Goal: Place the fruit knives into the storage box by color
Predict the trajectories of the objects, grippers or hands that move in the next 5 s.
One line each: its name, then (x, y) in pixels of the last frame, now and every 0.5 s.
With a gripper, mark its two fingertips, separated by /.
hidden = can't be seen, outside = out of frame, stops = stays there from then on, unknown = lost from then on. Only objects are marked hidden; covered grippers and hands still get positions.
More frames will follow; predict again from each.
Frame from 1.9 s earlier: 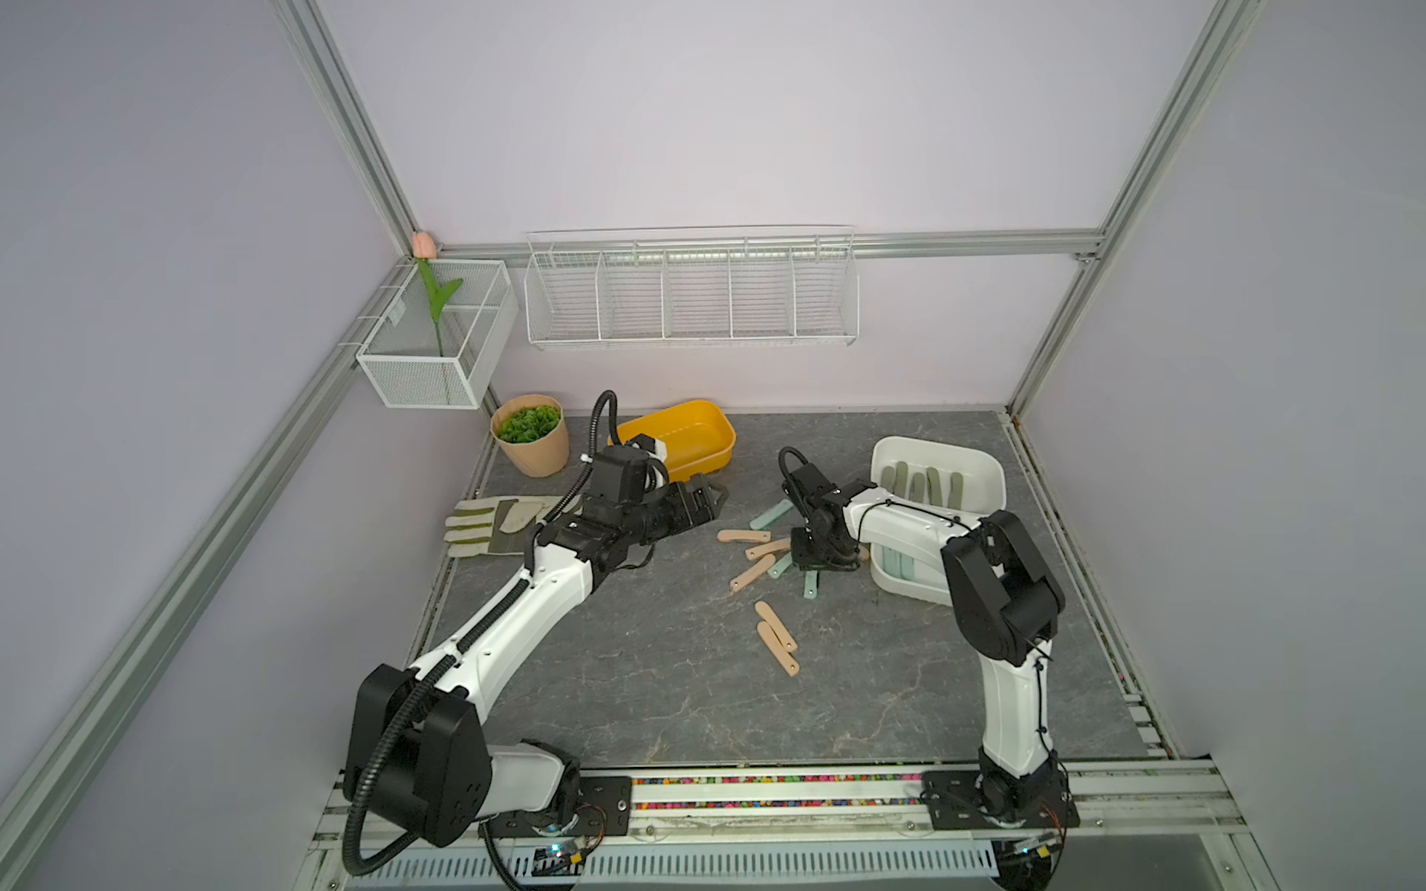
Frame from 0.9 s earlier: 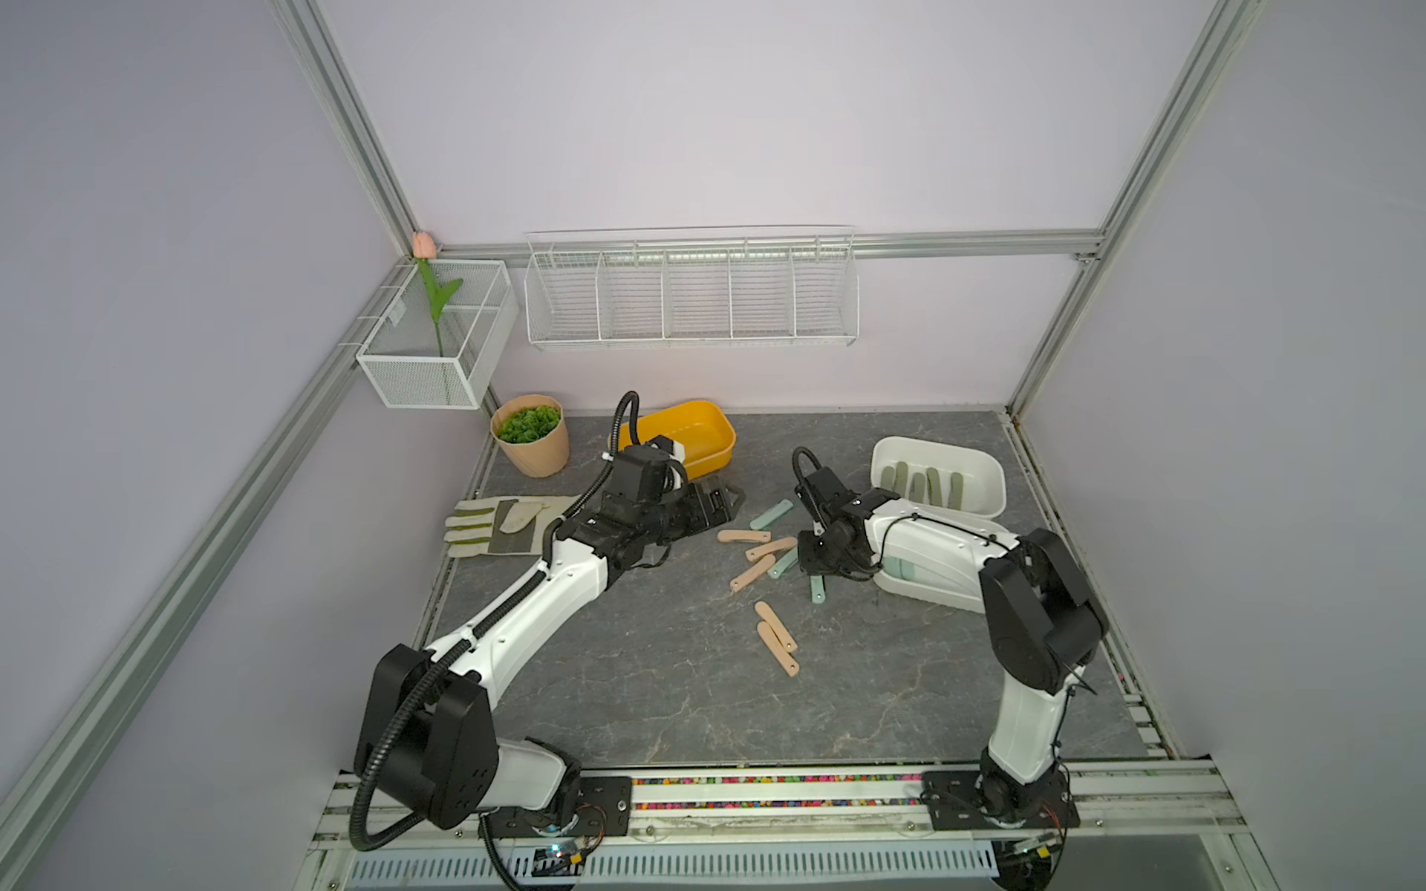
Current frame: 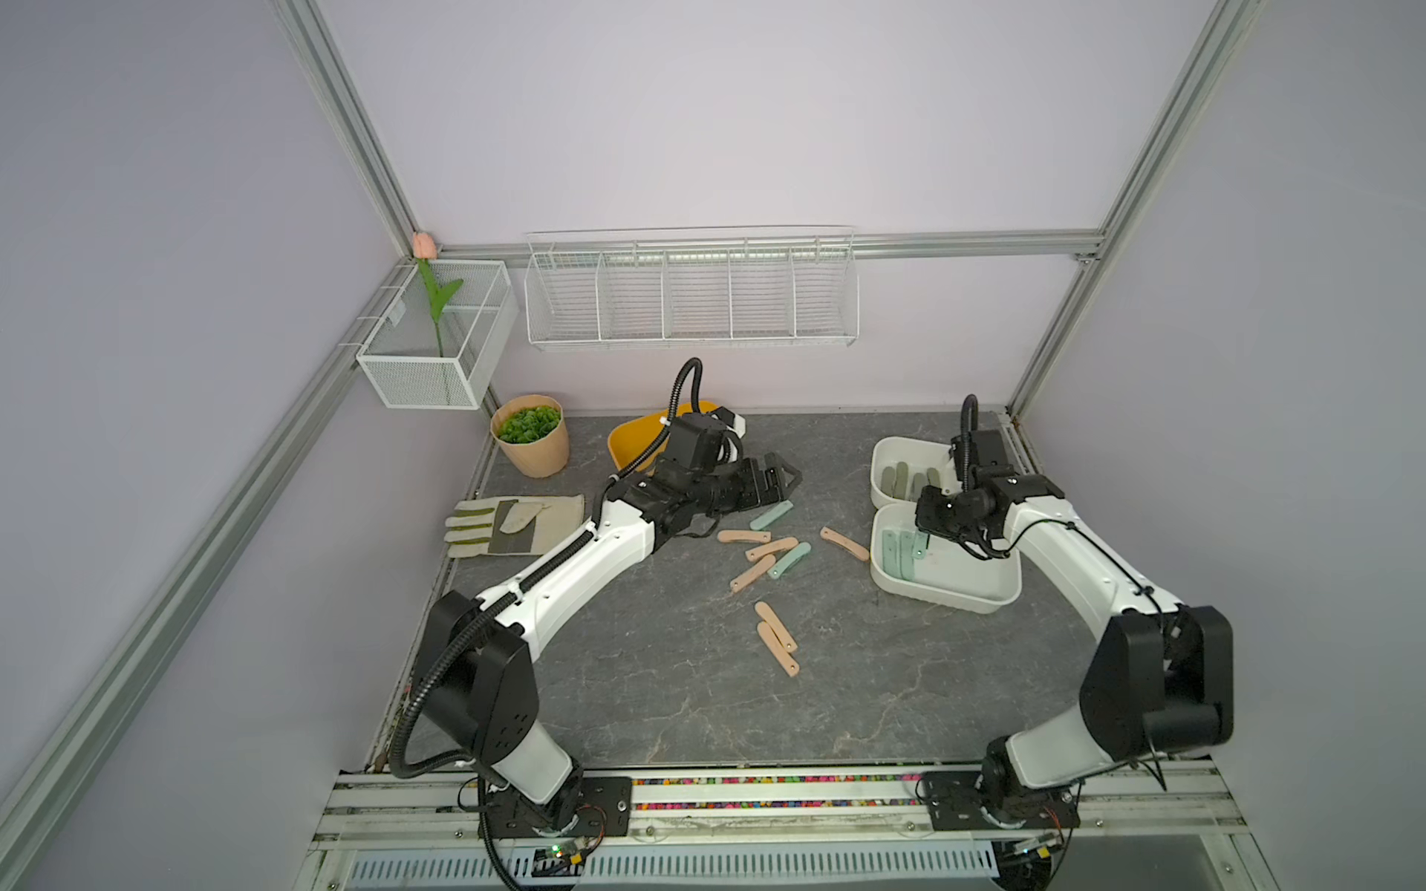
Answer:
robot's left gripper: (753, 491)/(800, 477) (760, 488)/(808, 475) (761, 489)/(808, 475) (759, 490)/(807, 477) (749, 503)/(797, 489) (708, 517)/(757, 502) (675, 508)/(723, 490) stops
robot's right gripper: (916, 519)/(930, 524) (926, 534)/(940, 538) (921, 551)/(934, 554) (916, 547)/(931, 550) (914, 538)/(934, 543) (836, 526)/(879, 529) (790, 543)/(837, 541) (778, 543)/(824, 540) (781, 550)/(826, 545) (795, 567)/(838, 562) (800, 571)/(827, 569)

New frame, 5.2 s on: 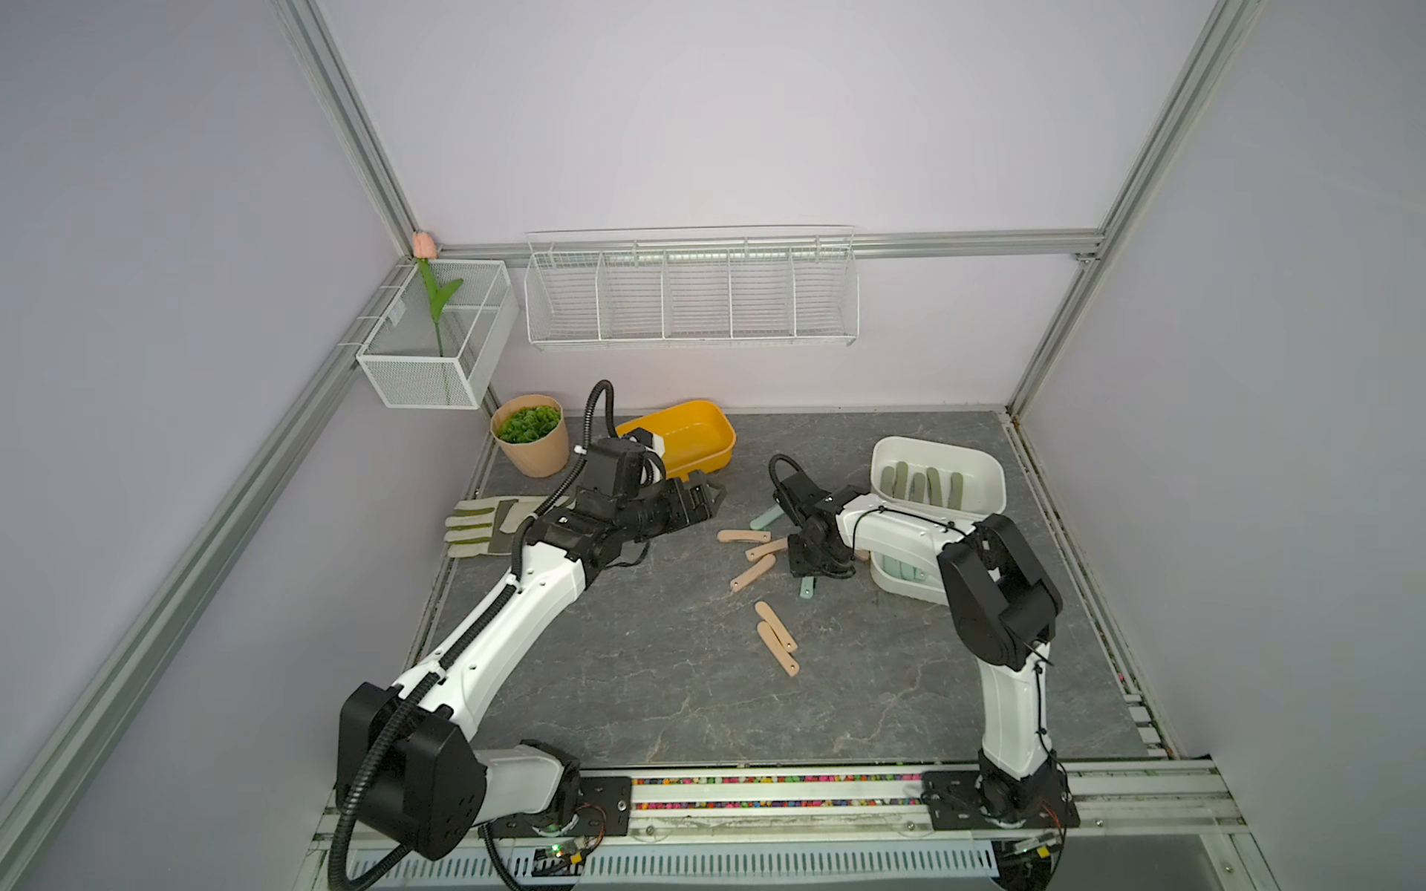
mint green fruit knife: (809, 577) (809, 577) (808, 570) (805, 557) (851, 538) (930, 545) (957, 558) (949, 559) (942, 555) stops
robot's left gripper: (676, 509)/(723, 491) (677, 508)/(724, 489) (680, 508)/(726, 489) (687, 504)/(730, 482) (737, 507)/(783, 489) (797, 496)/(846, 484) (836, 508)/(887, 499) (838, 511)/(889, 502) stops
robot's right gripper: (802, 569)/(826, 568) (802, 563)/(819, 562) (803, 562)/(815, 561) (795, 551)/(807, 551) (839, 511)/(851, 513) (939, 526)/(951, 532) (953, 547)/(965, 553) (946, 546)/(957, 551) (938, 542)/(949, 547) (930, 540)/(948, 548) (929, 514)/(964, 530)

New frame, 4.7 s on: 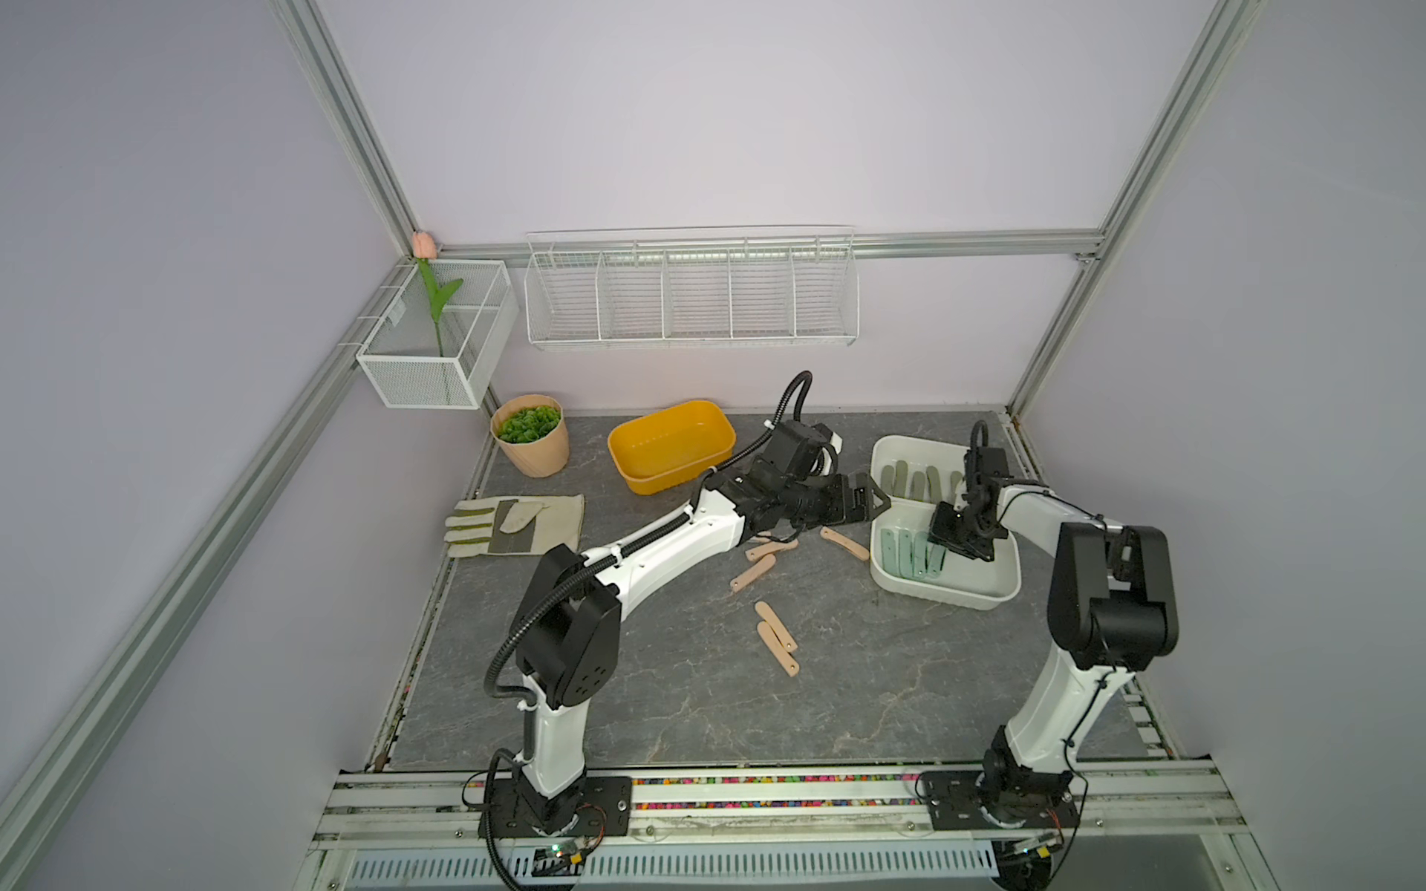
mint green fruit knife: hidden hidden (771, 515) (771, 515) (771, 515) (771, 515) (772, 515) (785, 516) (795, 515) (800, 508) (821, 491)
robot's left gripper: (841, 514)/(891, 505) (826, 526)/(876, 517) (757, 517)/(803, 502) (683, 506)/(727, 483) (683, 509)/(726, 488) (684, 511)/(727, 490) (686, 513)/(729, 491) (688, 511)/(729, 489) (690, 511)/(731, 488) (692, 511)/(732, 487) (706, 507)/(747, 484)
robot's right gripper: (929, 539)/(950, 548) (918, 508)/(955, 523) (831, 475)/(870, 484) (772, 496)/(809, 502) (766, 505)/(801, 512) (755, 511)/(790, 517) (760, 514)/(791, 514) (780, 512)/(796, 512) (788, 511)/(801, 511) (789, 508)/(802, 509) (810, 483)/(823, 485)

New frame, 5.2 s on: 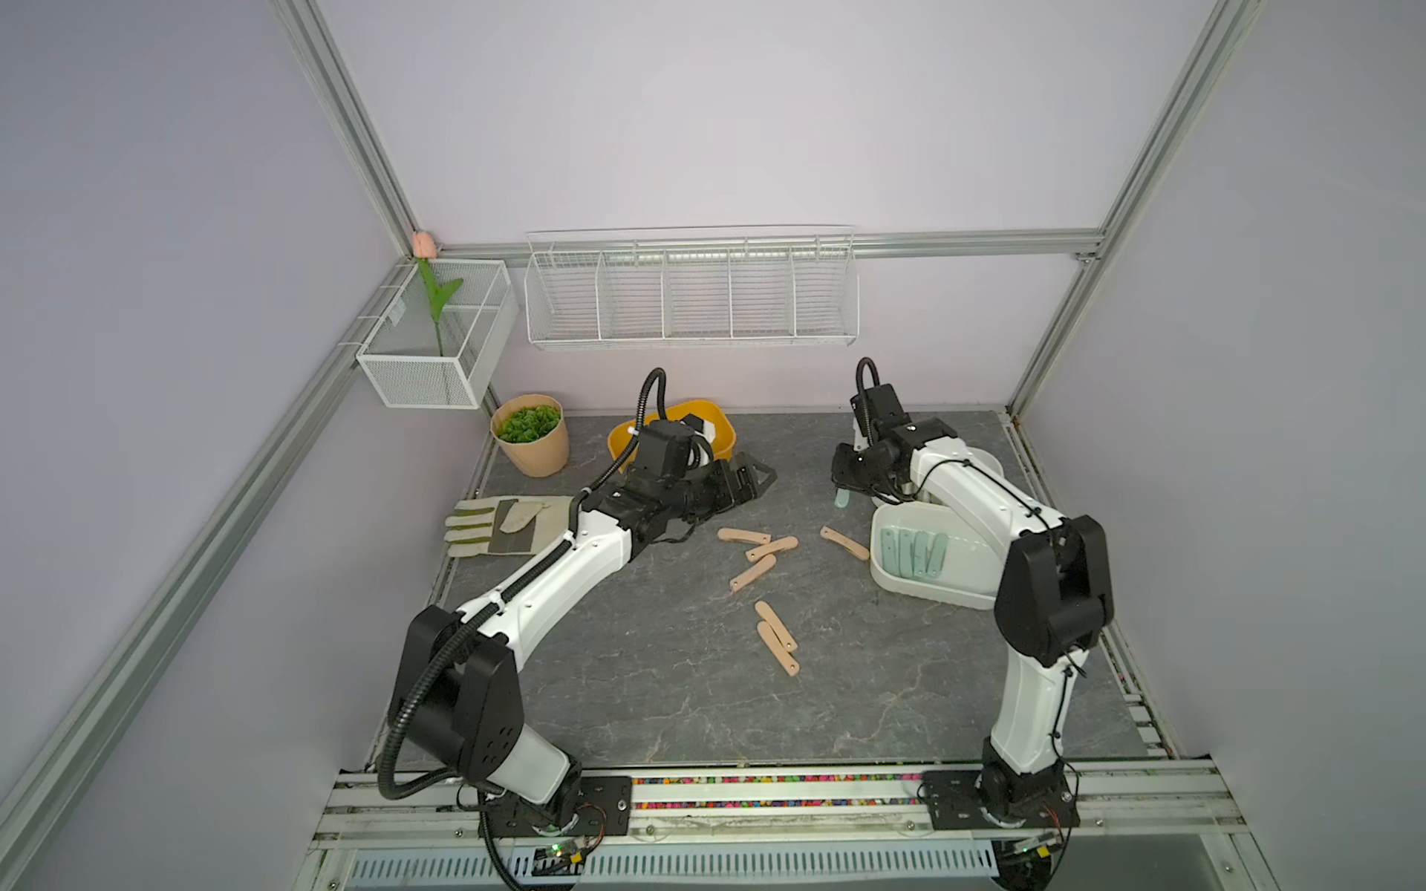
mint green fruit knife: (844, 488) (923, 523) (962, 544) (965, 554) stops
robot's left gripper: (732, 497)/(775, 476) (805, 487)/(851, 472) (816, 486)/(862, 472) (818, 487)/(863, 473) (817, 488)/(863, 474) (815, 490)/(861, 476) (761, 456)/(808, 439) (709, 419)/(759, 410) (698, 435)/(747, 433) (726, 454)/(772, 452) (755, 476)/(801, 476)
robot's right gripper: (835, 479)/(849, 483) (937, 507)/(952, 513) (957, 540)/(972, 546) (961, 550)/(977, 555) (956, 556)/(972, 560) (954, 556)/(975, 562) (950, 498)/(1001, 519) (925, 507)/(971, 529) (918, 516)/(964, 538) stops

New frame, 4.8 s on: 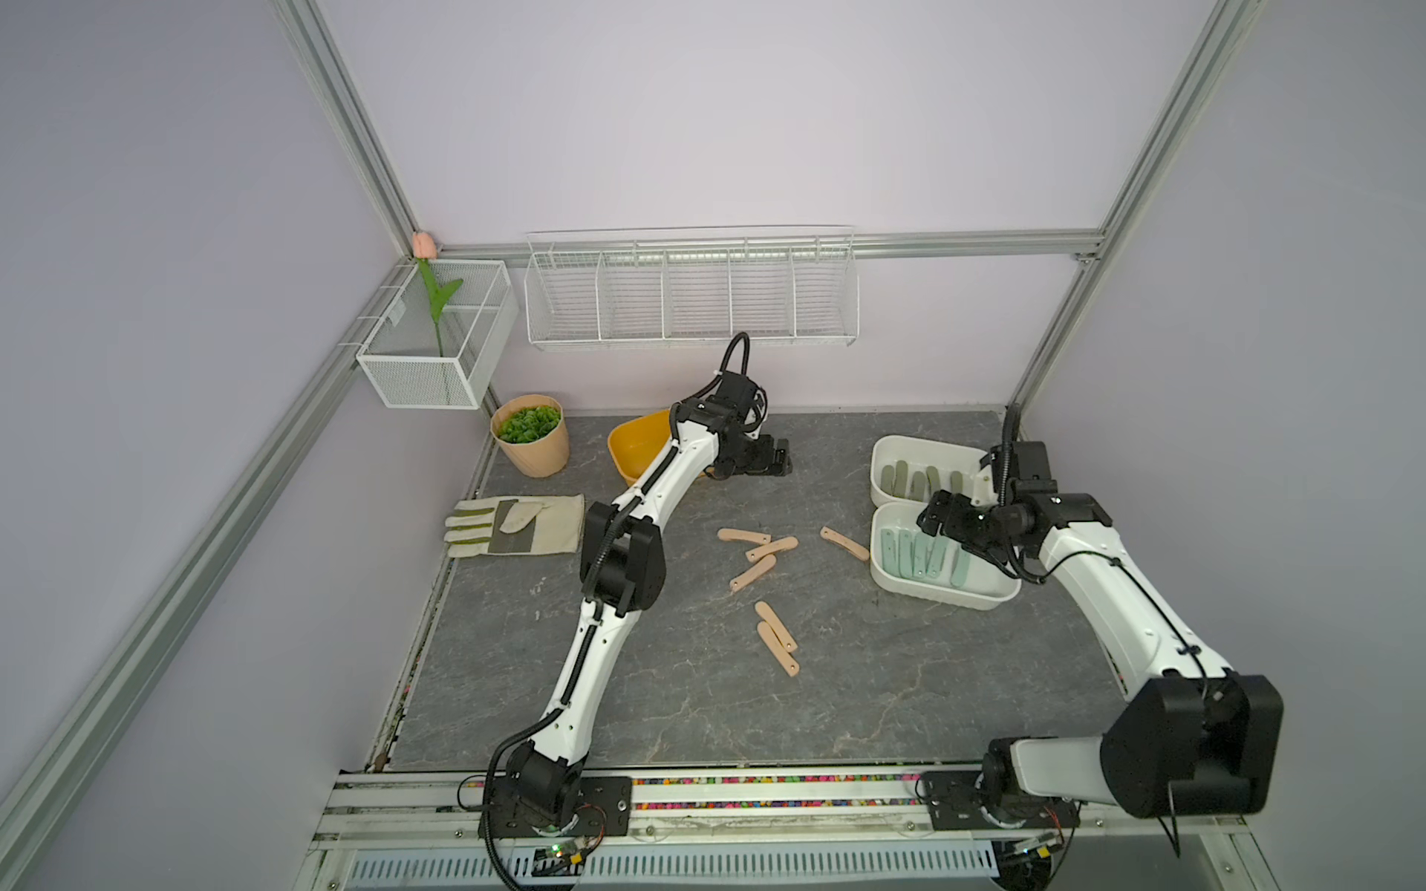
yellow storage box: (671, 446) (671, 446) (671, 446) (671, 446) (679, 451) (707, 466) (735, 480) (758, 492) stops
robot's left gripper: (749, 471)/(795, 471) (739, 454)/(787, 456) (691, 432)/(739, 433) (698, 452)/(745, 455) (711, 466)/(756, 467) (747, 494)/(791, 496) (792, 511)/(837, 512) (818, 519)/(862, 518) (776, 482)/(819, 473) (690, 510)/(732, 491) (666, 524)/(708, 503)
robot's right gripper: (919, 521)/(964, 542) (920, 521)/(965, 542) (918, 529)/(962, 550) (919, 526)/(963, 548) (920, 526)/(964, 548) (919, 529)/(964, 552) (917, 539)/(960, 563) (908, 542)/(951, 565) (851, 574)/(896, 581) (800, 636)/(851, 622) (796, 647)/(847, 627)

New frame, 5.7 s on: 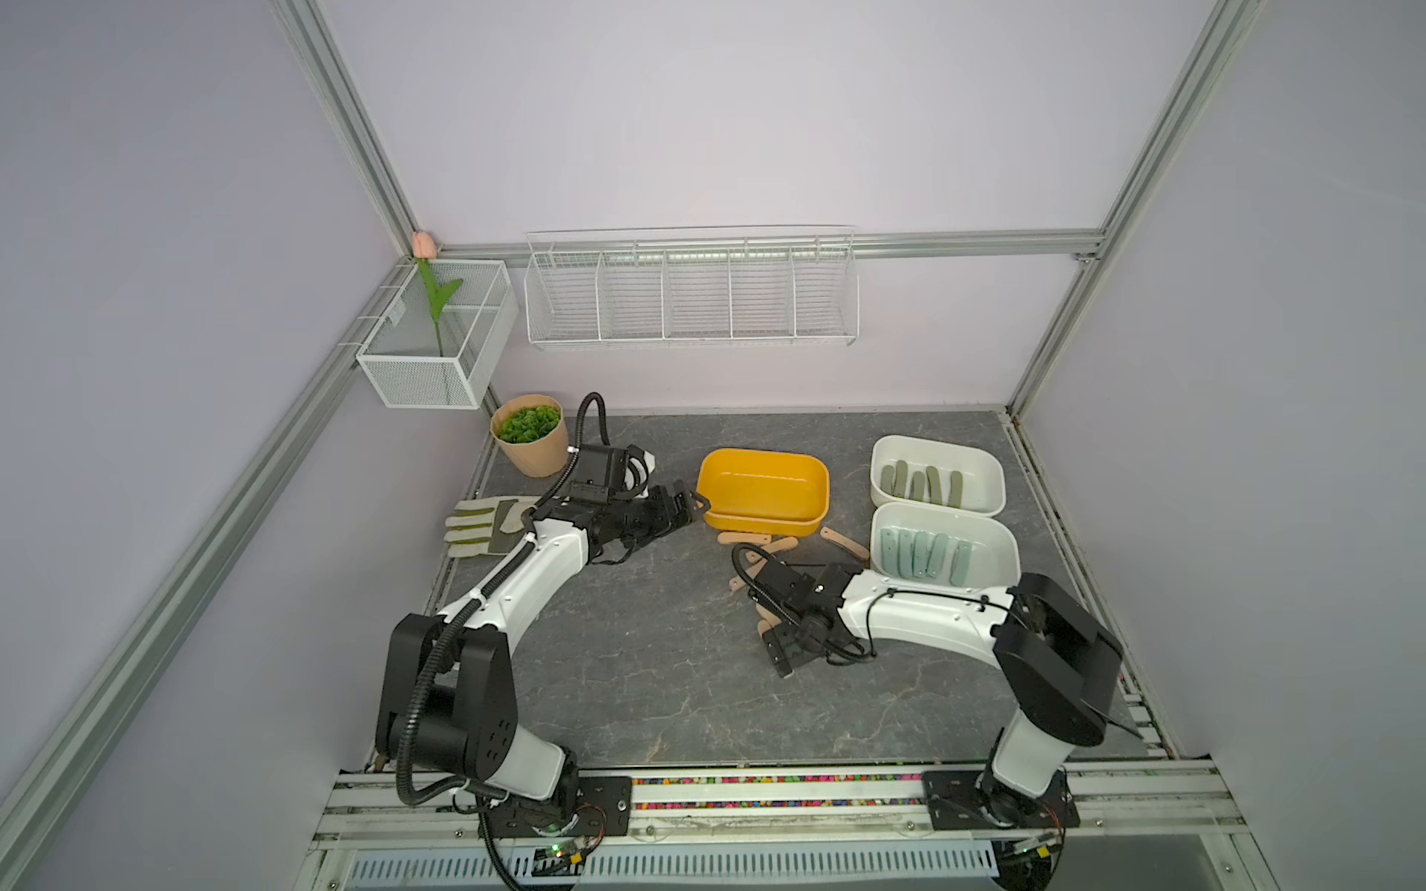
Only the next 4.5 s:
robot's right gripper: (782, 658)/(831, 635) (768, 655)/(817, 631) (783, 646)/(834, 625) (787, 659)/(838, 639) (780, 648)/(832, 630) (787, 629)/(838, 618) (773, 619)/(813, 607) (776, 614)/(804, 605) (779, 609)/(795, 603) (784, 603)/(796, 600)

